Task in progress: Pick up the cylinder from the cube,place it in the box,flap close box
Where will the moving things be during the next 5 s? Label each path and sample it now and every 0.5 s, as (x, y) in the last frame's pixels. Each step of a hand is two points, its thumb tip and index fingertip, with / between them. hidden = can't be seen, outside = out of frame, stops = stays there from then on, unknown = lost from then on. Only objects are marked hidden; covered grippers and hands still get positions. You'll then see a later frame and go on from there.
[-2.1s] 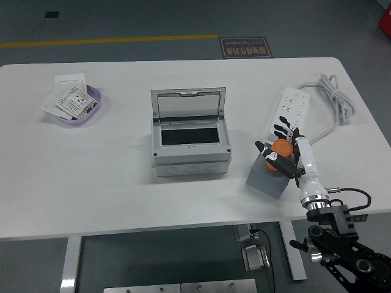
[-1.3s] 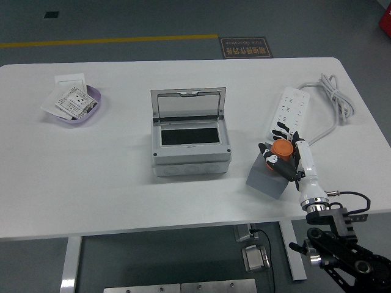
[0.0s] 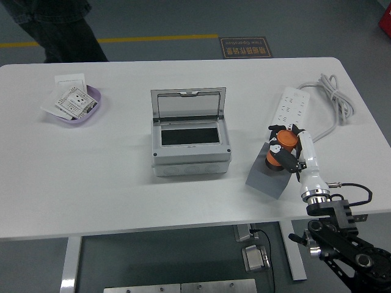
orange cylinder: (282, 148) (274, 134) (250, 115) (216, 120) (191, 130) (184, 127) (186, 125) (187, 127) (186, 130) (189, 139) (189, 143)
white and black robot hand: (272, 134)/(269, 128) (262, 124)/(258, 115) (232, 109)/(227, 102) (200, 117)/(196, 110) (179, 136)/(172, 123) (173, 137)/(165, 122) (174, 134)/(168, 120) (171, 135)/(168, 118) (162, 137)/(164, 117) (160, 129)/(164, 106) (160, 110)/(167, 87)

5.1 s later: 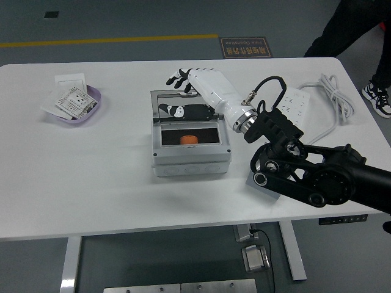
transparent hinged box lid: (188, 105) (188, 105) (188, 105) (188, 106) (188, 110) (189, 114) (190, 120) (191, 131) stops
white and black robot hand: (160, 106)/(167, 83) (171, 79)/(181, 61) (175, 88)/(185, 72) (172, 104)/(182, 87) (174, 114)/(182, 96) (177, 122)/(185, 103) (181, 128)/(188, 109) (187, 130)/(195, 110) (206, 110)/(214, 93) (277, 76)/(287, 63) (350, 155)/(370, 55)
human hand on the right: outside (318, 5)/(315, 15) (247, 40)/(247, 51) (182, 83)/(189, 100) (178, 88)/(189, 108) (181, 87)/(188, 108) (182, 87)/(188, 110) (157, 82)/(164, 103) (64, 60)/(65, 69) outside outside
human hand on the left: outside outside outside (154, 49)/(152, 61) (119, 56)/(117, 63) (98, 35)/(95, 38) (106, 19)/(106, 23) (69, 11)/(74, 15) outside outside outside

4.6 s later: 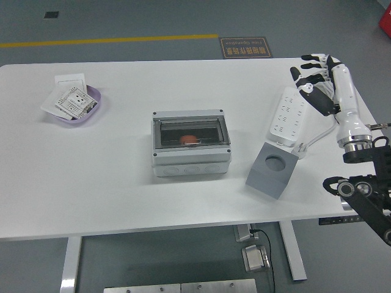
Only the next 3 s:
white and black robot hand: (293, 69)/(302, 57) (364, 177)/(387, 55) (363, 175)/(381, 54) (363, 173)/(376, 53) (365, 173)/(375, 52) (370, 172)/(379, 48) (370, 172)/(379, 47)

